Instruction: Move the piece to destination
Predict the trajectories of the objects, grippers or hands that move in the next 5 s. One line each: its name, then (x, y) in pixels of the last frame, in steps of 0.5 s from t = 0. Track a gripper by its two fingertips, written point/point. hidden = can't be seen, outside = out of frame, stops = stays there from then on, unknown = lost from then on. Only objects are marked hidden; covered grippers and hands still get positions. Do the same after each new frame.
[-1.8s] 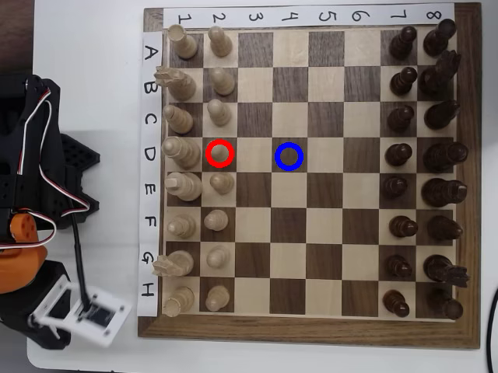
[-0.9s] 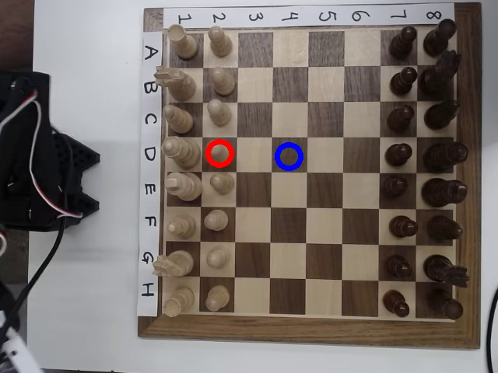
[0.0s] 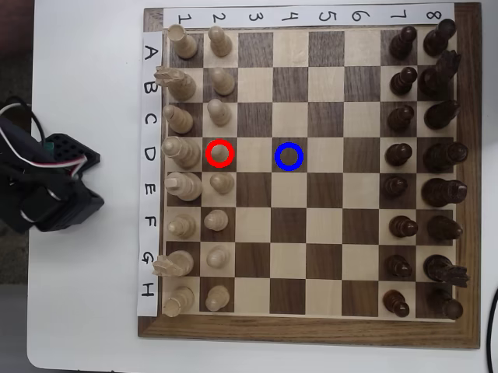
gripper: outside (131, 208)/(132, 208) (270, 112)/(263, 115) (264, 130)/(242, 137) (252, 156)/(240, 158) (257, 161)/(237, 162) (238, 141)/(217, 145) (221, 143)/(197, 147) (215, 140)/(193, 144) (218, 137)/(199, 141) (224, 140)/(205, 144)

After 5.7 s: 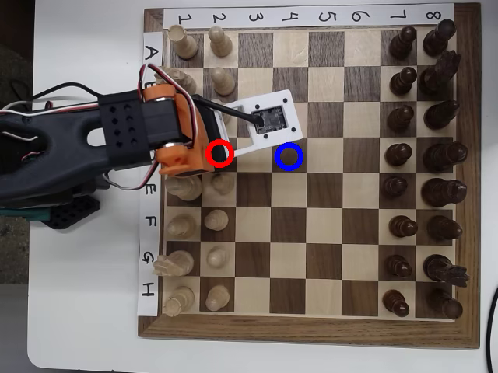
gripper: (227, 144)/(213, 146) (226, 145)/(215, 147) (225, 145)/(219, 146) (225, 146)/(220, 147) (225, 145)/(219, 146) (231, 140)/(225, 141) (244, 132)/(237, 133) (262, 126)/(256, 127) (293, 132)/(286, 133) (293, 146)/(287, 147) (291, 148)/(285, 149)

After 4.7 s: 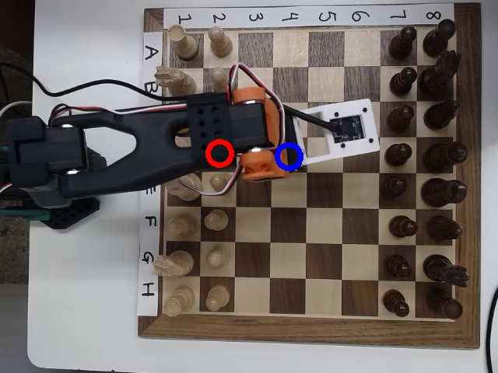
gripper: (293, 147)/(286, 148) (291, 151)/(285, 151) (297, 151)/(291, 151) (292, 152)/(273, 154) (277, 152)/(256, 154) (255, 178)/(254, 178) (188, 262)/(188, 262) (84, 367)/(77, 371) outside (46, 368)/(41, 370) (68, 348)/(64, 349)

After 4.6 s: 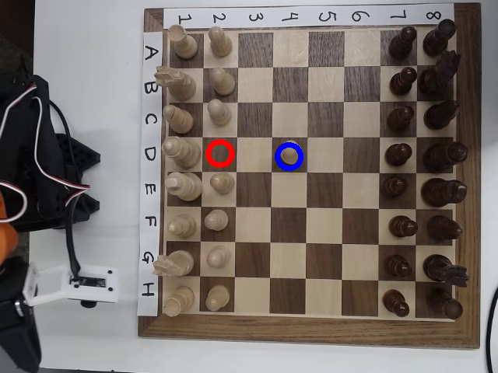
gripper: (52, 364)/(47, 366) (72, 345)/(67, 346) (77, 337)/(74, 338) (71, 341)/(70, 341) (64, 341)/(64, 341) (70, 321)/(70, 321) (74, 310)/(74, 310) (70, 310)/(70, 310) stops

